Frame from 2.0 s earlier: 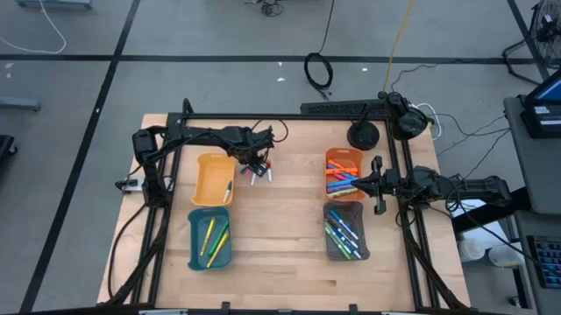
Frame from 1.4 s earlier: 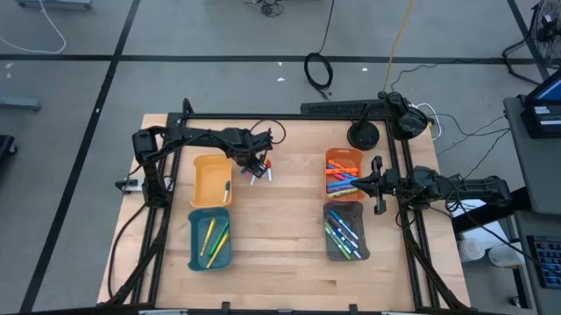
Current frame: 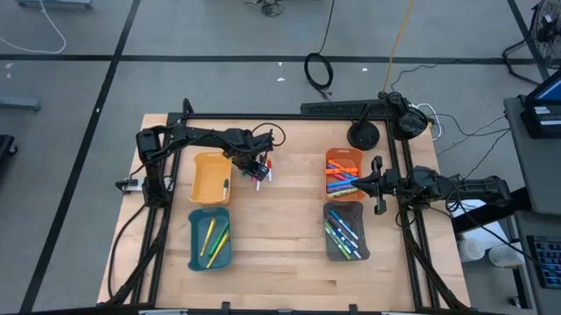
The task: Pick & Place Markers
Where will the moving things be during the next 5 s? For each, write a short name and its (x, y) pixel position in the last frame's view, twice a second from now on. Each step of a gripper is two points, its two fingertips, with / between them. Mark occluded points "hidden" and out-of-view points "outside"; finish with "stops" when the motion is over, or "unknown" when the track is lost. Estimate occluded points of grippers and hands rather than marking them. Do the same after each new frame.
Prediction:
white marker with green cap: (225, 189) (223, 190) (220, 190) (218, 191) (218, 191) (217, 191) (217, 191) (216, 192) stops
white marker with green cap: (249, 168) (254, 167) (259, 166) (262, 165) (262, 164) hidden hidden hidden hidden (211, 177) (212, 178)
white marker with black cap: (263, 163) (267, 163) (271, 163) stops
robot's left gripper: (247, 169)/(253, 173) (248, 171)/(251, 173) (249, 171)/(252, 172) (259, 164)/(261, 166) (236, 160)/(238, 162) (215, 161)/(217, 162) (208, 180)/(210, 181) (212, 179)/(216, 180) (213, 177)/(222, 182) (245, 161)/(251, 170) (265, 160)/(270, 170)

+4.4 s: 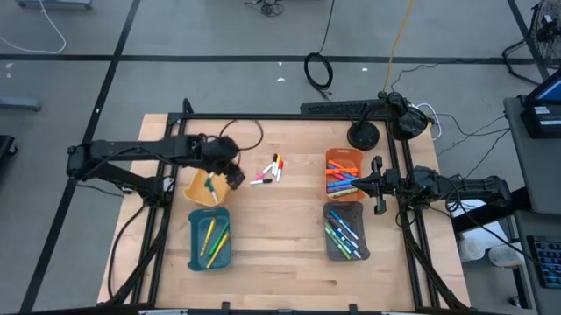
robot's left gripper: (233, 166)/(241, 174) (263, 158)/(269, 167) (261, 172)/(265, 182) (260, 175)/(263, 185) (259, 179)/(264, 189) (257, 183)/(264, 191) (262, 182)/(267, 191) (264, 182)/(268, 191) (264, 183)/(268, 191) (268, 186)/(269, 187) (267, 186)/(268, 188)

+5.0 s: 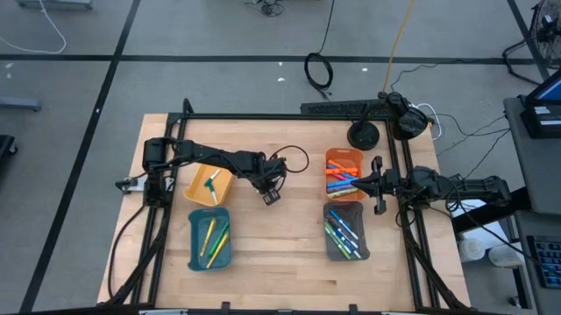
yellow plastic bin: (210, 180) (210, 180) (210, 180) (210, 180) (211, 180) (211, 180) (211, 180) (211, 180) (220, 177) stops
white marker with green cap: (213, 194) (213, 194) (213, 194) (213, 194) (213, 194) (213, 194) (213, 194) (213, 194) (218, 191) (230, 191) (232, 190)
white marker with green cap: (212, 178) (212, 178) (212, 178) (212, 178) (212, 178) (212, 178) (212, 178) (213, 178) (216, 177) (227, 175) (228, 176)
white marker with brown cap: hidden hidden hidden hidden hidden (224, 188) (224, 188) (224, 188) (230, 187) (233, 183) (234, 182)
robot's left gripper: (267, 186)/(268, 188) (268, 181)/(269, 182) (226, 167)/(230, 169) (214, 170)/(218, 172) (221, 170)/(225, 172) (250, 168)/(254, 170) (275, 159)/(278, 163) (259, 160)/(269, 167) (263, 169)/(274, 173) stops

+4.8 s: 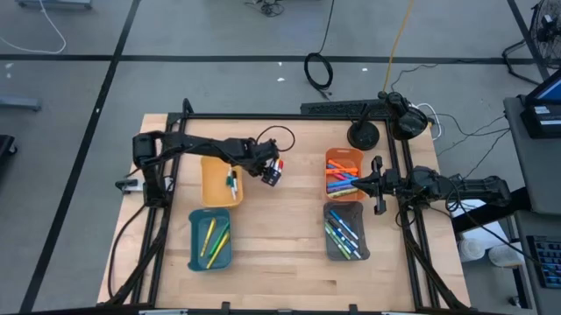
robot's left gripper: (261, 171)/(271, 177) (263, 165)/(272, 173) (272, 158)/(279, 168) (261, 168)/(267, 179) (258, 172)/(265, 182) (265, 173)/(267, 176) (269, 174)/(270, 175) (268, 175)/(270, 178) (271, 168)/(277, 175) (269, 174)/(272, 179) (270, 177)/(271, 178)

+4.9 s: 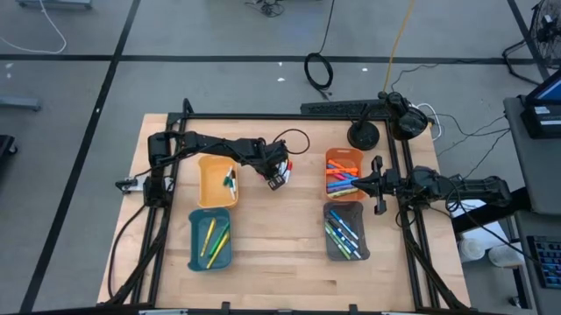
white marker with pink cap: (266, 173) hidden hidden hidden hidden (222, 190) stops
robot's left gripper: (270, 177)/(271, 178) (266, 168)/(267, 169) (234, 167)/(237, 169) (219, 172)/(224, 173) (222, 168)/(230, 171) (277, 151)/(283, 158) (285, 149)/(291, 154) (282, 157)/(289, 162) (278, 161)/(284, 166) stops

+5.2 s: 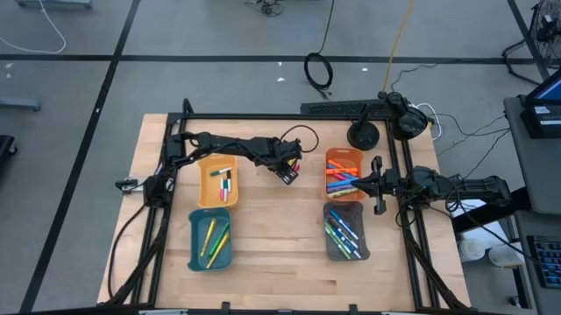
robot's left gripper: (279, 163)/(285, 169) (279, 165)/(285, 171) (279, 163)/(285, 169) (282, 161)/(288, 166) (282, 159)/(287, 165) (282, 160)/(287, 165) (280, 160)/(286, 166) (282, 162)/(283, 163) (282, 162)/(283, 163) (282, 162)/(283, 163) (279, 158)/(279, 158)

